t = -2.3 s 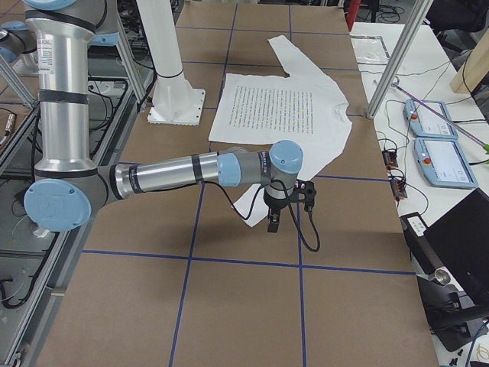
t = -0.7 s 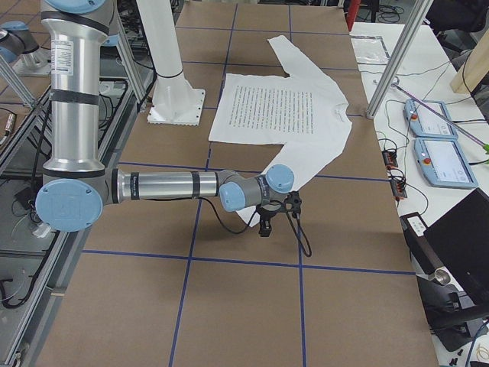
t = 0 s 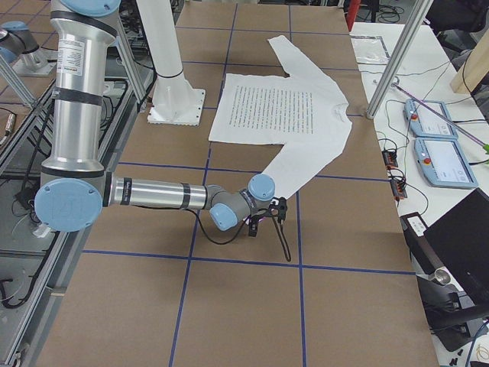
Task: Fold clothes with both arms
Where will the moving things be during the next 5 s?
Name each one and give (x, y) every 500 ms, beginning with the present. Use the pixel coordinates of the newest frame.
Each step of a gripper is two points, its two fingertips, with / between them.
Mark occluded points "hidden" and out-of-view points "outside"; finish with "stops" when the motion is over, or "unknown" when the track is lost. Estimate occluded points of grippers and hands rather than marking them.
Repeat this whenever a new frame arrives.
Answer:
white long-sleeved printed shirt: (287, 119) (287, 119) (287, 119) (287, 119) (287, 119) (287, 119) (287, 118) (287, 117) (285, 111) (284, 107) (284, 106)
robot's right gripper: (254, 210)/(252, 231) (254, 214)/(248, 234) (254, 216)/(250, 230) (254, 217)/(250, 229) (254, 216)/(250, 228) (252, 221)/(250, 226) (254, 214)/(253, 215) (270, 166)/(270, 166) (298, 106)/(297, 107) (308, 67)/(308, 67) (294, 66)/(294, 66)

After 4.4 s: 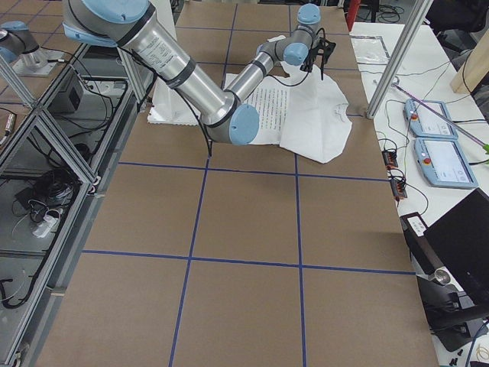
robot's left gripper: outside outside outside outside outside outside outside/(272, 0) (282, 16)/(280, 21) (283, 30)/(281, 36) (281, 33)/(280, 38) (280, 34)/(279, 39)
robot's right gripper: (309, 73)/(309, 74) (296, 66)/(296, 66) (291, 63)/(291, 63) (292, 64)/(292, 64) (298, 63)/(297, 64) (303, 57)/(300, 65) (307, 47)/(300, 63) (304, 73)/(294, 88) (299, 92)/(290, 109) (297, 96)/(288, 112) (296, 97)/(288, 113)

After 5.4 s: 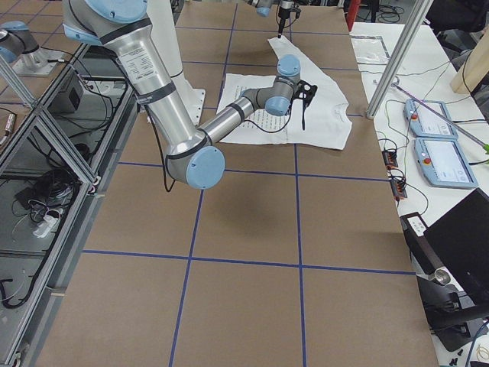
robot's left gripper: (280, 35)/(278, 39) (279, 36)/(278, 40) (279, 37)/(278, 39) (283, 37)/(283, 37) (288, 38)/(288, 38) (282, 65)/(282, 65) (287, 95)/(287, 95) (280, 113)/(280, 113) (278, 116)/(278, 116) (277, 112)/(278, 114) (278, 101)/(279, 103)
robot's right gripper: (296, 97)/(288, 113) (296, 96)/(287, 113) (296, 95)/(287, 112) (296, 96)/(287, 113) (294, 103)/(286, 120) (292, 121)/(285, 139) (289, 137)/(284, 157) (289, 139)/(285, 159) (289, 141)/(285, 160) (289, 139)/(284, 158) (276, 122)/(268, 140)

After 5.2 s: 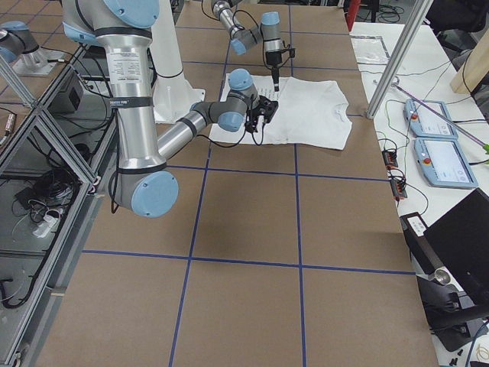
robot's left gripper: (277, 89)/(277, 92) (273, 69)/(271, 72) (271, 67)/(270, 70) (271, 66)/(269, 69) (271, 66)/(269, 69) (271, 66)/(269, 69) (267, 67)/(266, 71) (241, 67)/(242, 73) (227, 70)/(229, 76) (226, 72)/(228, 78) (227, 75)/(228, 78)
robot's right gripper: (265, 115)/(256, 131) (233, 111)/(221, 125) (212, 122)/(199, 132) (213, 130)/(202, 139) (216, 135)/(205, 143) (212, 138)/(210, 140) (213, 136)/(213, 136) stops

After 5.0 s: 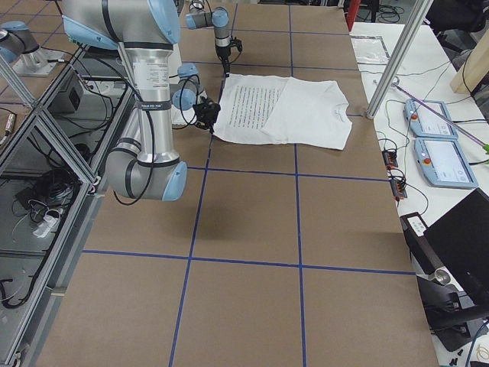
white long-sleeved printed shirt: (281, 112) (281, 112) (281, 111) (278, 110) (271, 110) (280, 111) (288, 113) (297, 113) (302, 113) stops
robot's left gripper: (227, 74)/(228, 78) (227, 75)/(228, 78) (227, 76)/(227, 76) (221, 73)/(221, 73) (211, 70)/(211, 70) (228, 61)/(228, 61) (267, 63)/(267, 63) (305, 64)/(305, 64) (320, 71)/(320, 71) (323, 75)/(323, 75) (324, 77)/(324, 77)
robot's right gripper: (213, 133)/(212, 133) (213, 133)/(213, 133) (213, 133)/(213, 133) (208, 131)/(207, 131) (200, 126)/(199, 126) (219, 115)/(219, 115) (264, 116)/(264, 116) (304, 126)/(304, 127) (323, 139)/(323, 139) (325, 147)/(325, 148) (325, 146)/(325, 147)

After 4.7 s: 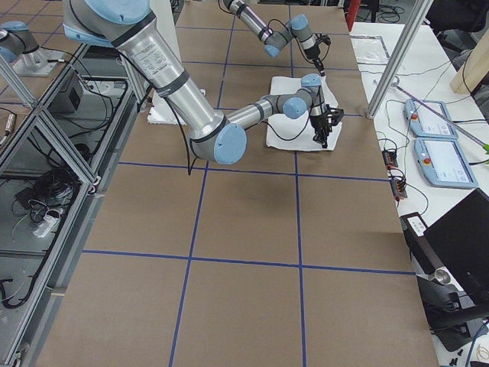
white long-sleeved printed shirt: (303, 115) (304, 115) (304, 115) (304, 115) (304, 115) (304, 115) (304, 115) (301, 116) (296, 118) (286, 121) (265, 127)
robot's left gripper: (324, 76)/(324, 76) (324, 76)/(324, 77) (323, 72)/(325, 74) (324, 69)/(325, 71) (322, 66)/(324, 68) (322, 66)/(324, 68) (322, 66)/(324, 67) (322, 66)/(323, 67) (322, 66)/(323, 67) (317, 64)/(318, 65) (290, 57)/(292, 55)
robot's right gripper: (325, 148)/(325, 148) (327, 144)/(325, 146) (329, 137)/(325, 143) (303, 139)/(297, 147) (284, 138)/(275, 148) (281, 137)/(271, 147) (276, 140)/(266, 150) (273, 143)/(266, 148) (265, 139)/(265, 140) (235, 136)/(234, 136) (192, 130)/(192, 131)

